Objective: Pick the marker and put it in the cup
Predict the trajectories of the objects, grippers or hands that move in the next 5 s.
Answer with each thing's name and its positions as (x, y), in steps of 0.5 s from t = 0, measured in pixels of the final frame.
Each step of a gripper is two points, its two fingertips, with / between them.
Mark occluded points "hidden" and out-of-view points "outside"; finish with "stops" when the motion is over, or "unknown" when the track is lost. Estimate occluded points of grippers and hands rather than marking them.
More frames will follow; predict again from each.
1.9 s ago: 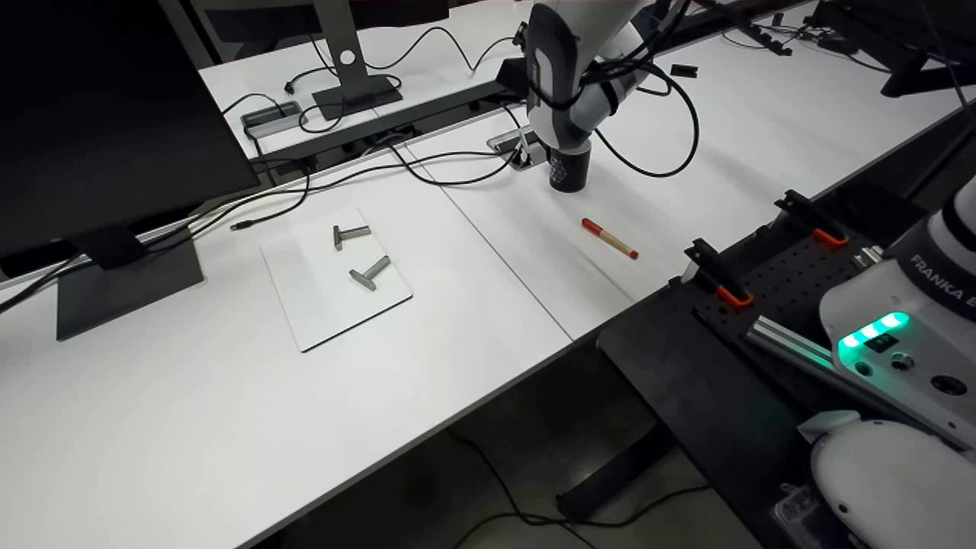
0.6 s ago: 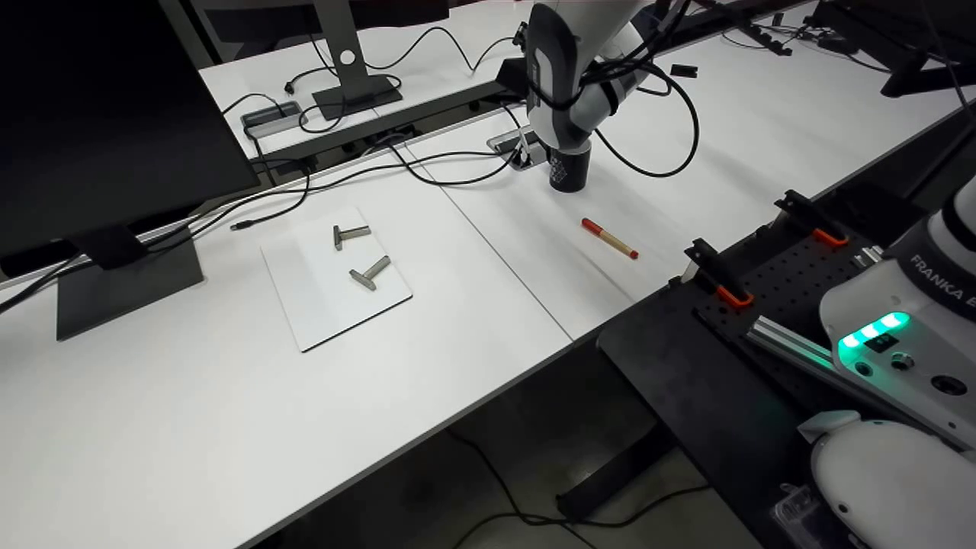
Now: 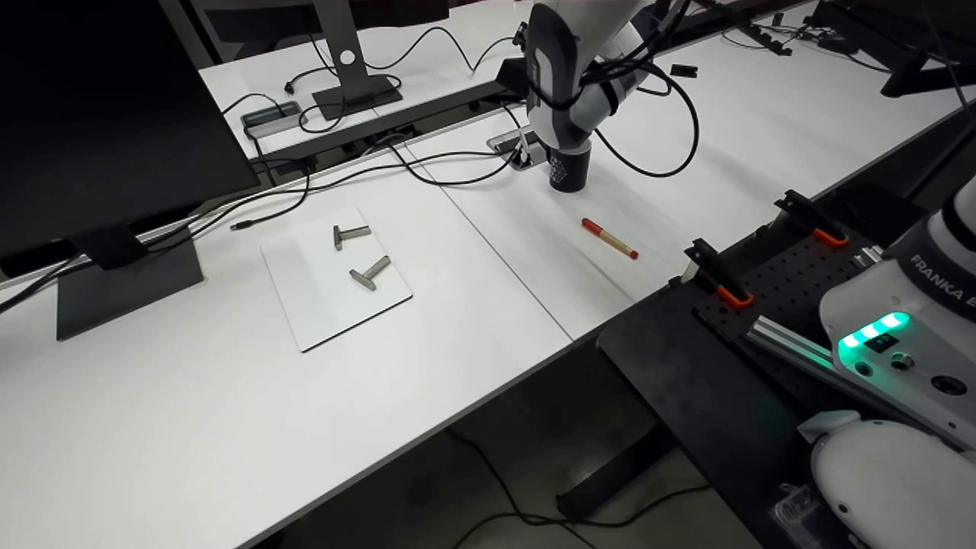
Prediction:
gripper: (564, 75)/(526, 53) (573, 74)/(534, 56) (588, 69)/(545, 64) (581, 90)/(538, 100) (595, 104)/(552, 116) (587, 121)/(548, 142) (628, 160)/(593, 188) (653, 185)/(620, 214) (640, 189)/(608, 218) (604, 179)/(571, 205) (596, 191)/(560, 211)

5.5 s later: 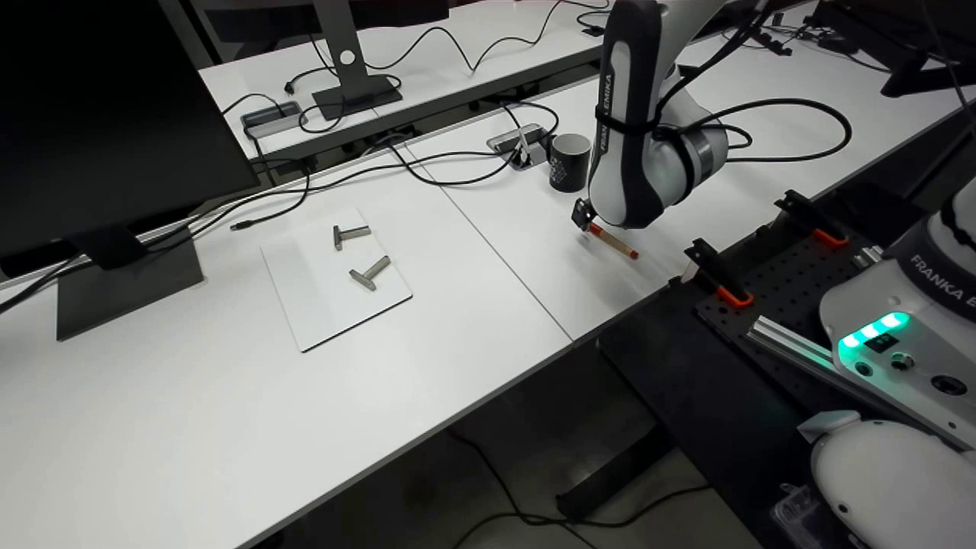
red-capped marker: (610, 238) (610, 238) (610, 238) (610, 237) (611, 235) (602, 218) stops
gripper: (618, 207)/(584, 228) (621, 214)/(591, 239) (615, 215)/(587, 241) (609, 224)/(585, 242) (600, 227)/(589, 235) (578, 202)/(578, 203) (577, 199)/(576, 199) (577, 199)/(576, 199) (577, 199)/(576, 199) (577, 199)/(576, 199) (585, 193)/(568, 204)

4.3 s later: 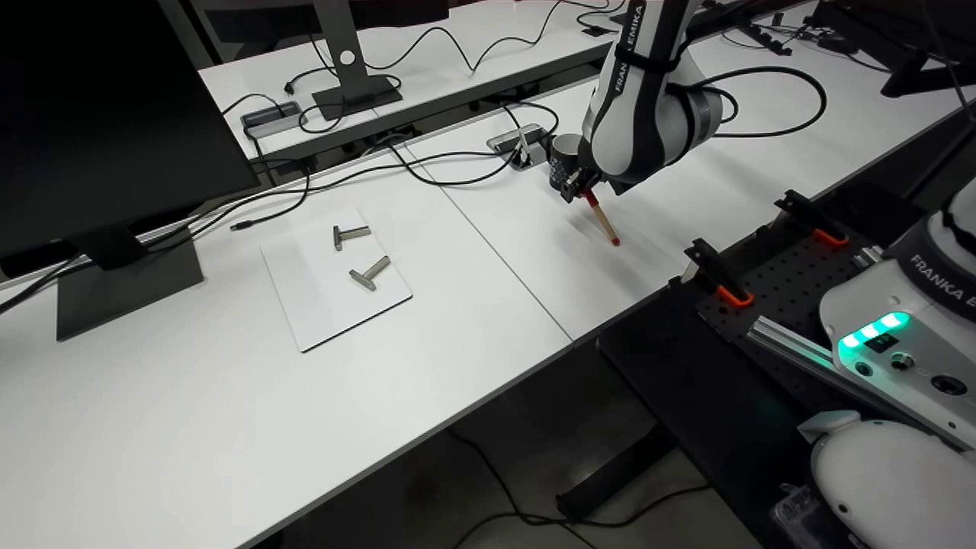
gripper: (577, 199)/(576, 199) (581, 196)/(572, 202) (589, 190)/(565, 204) (593, 187)/(563, 205) (593, 189)/(563, 208) (593, 190)/(563, 208) (593, 190)/(563, 208) (596, 194)/(566, 213) (599, 197)/(569, 216) (598, 196)/(568, 214) (602, 206)/(573, 224)

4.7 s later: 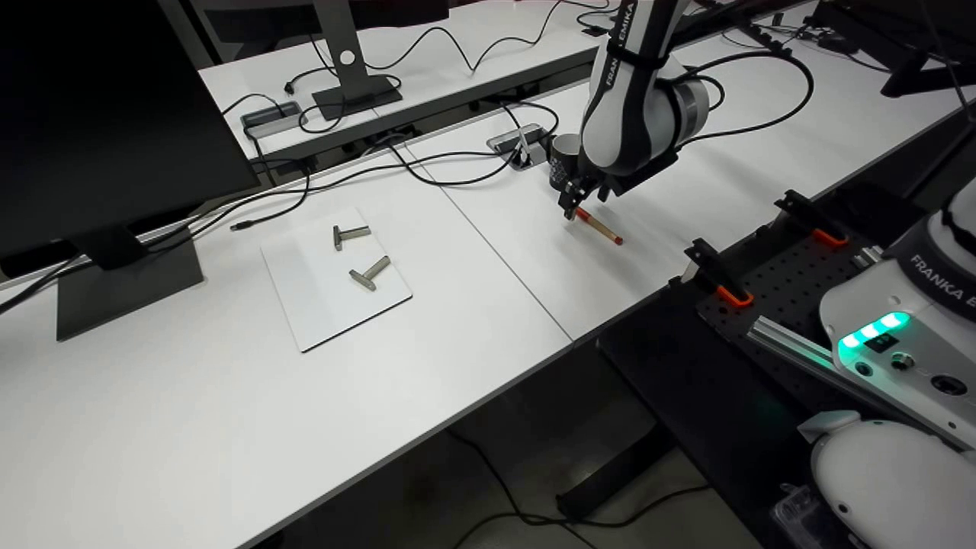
red-capped marker: (598, 224) (599, 223) (601, 223) (602, 223) (604, 223) (605, 211) (605, 199) (606, 195) (607, 200) (605, 210) (605, 210)
gripper: (600, 199)/(570, 217) (601, 208)/(573, 225) (592, 213)/(578, 221) (587, 219)/(585, 220) (588, 219)/(588, 219) (592, 210)/(592, 210) (591, 188)/(591, 188) (592, 172)/(591, 172) (593, 166)/(593, 166) (592, 169)/(592, 169) (595, 174)/(586, 179)

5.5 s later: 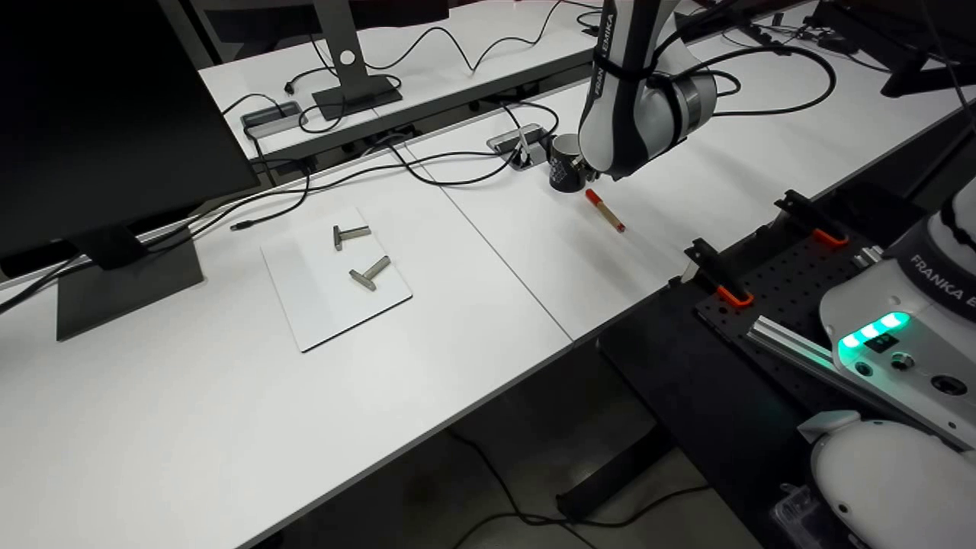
gripper: (596, 174)/(586, 180) (604, 170)/(580, 184) (610, 166)/(577, 187) (617, 173)/(584, 194) (622, 176)/(589, 197) (622, 176)/(589, 197) (622, 176)/(589, 196) (615, 177)/(581, 196) stops

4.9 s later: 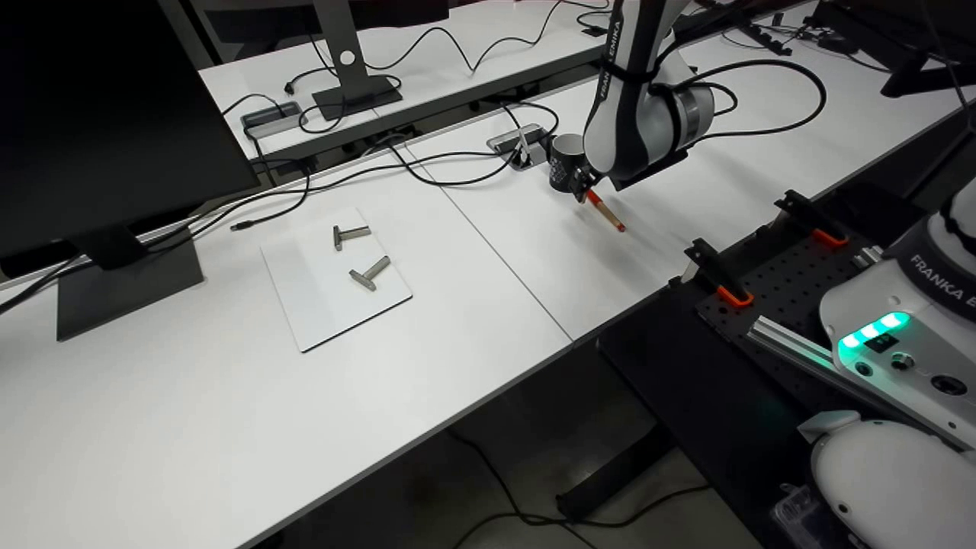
red-capped marker: (605, 210) (605, 210) (605, 210) (605, 210) (605, 209) (608, 198) (609, 177) (605, 152) (594, 132) (575, 117) (563, 119)
gripper: (615, 183)/(581, 200) (615, 184)/(581, 201) (609, 189)/(580, 203) (600, 196)/(586, 202) (598, 196)/(588, 201) (603, 182)/(593, 187) (607, 164)/(596, 169) (602, 132)/(590, 138) (592, 103)/(580, 109) (572, 86)/(559, 91) (573, 86)/(559, 91)

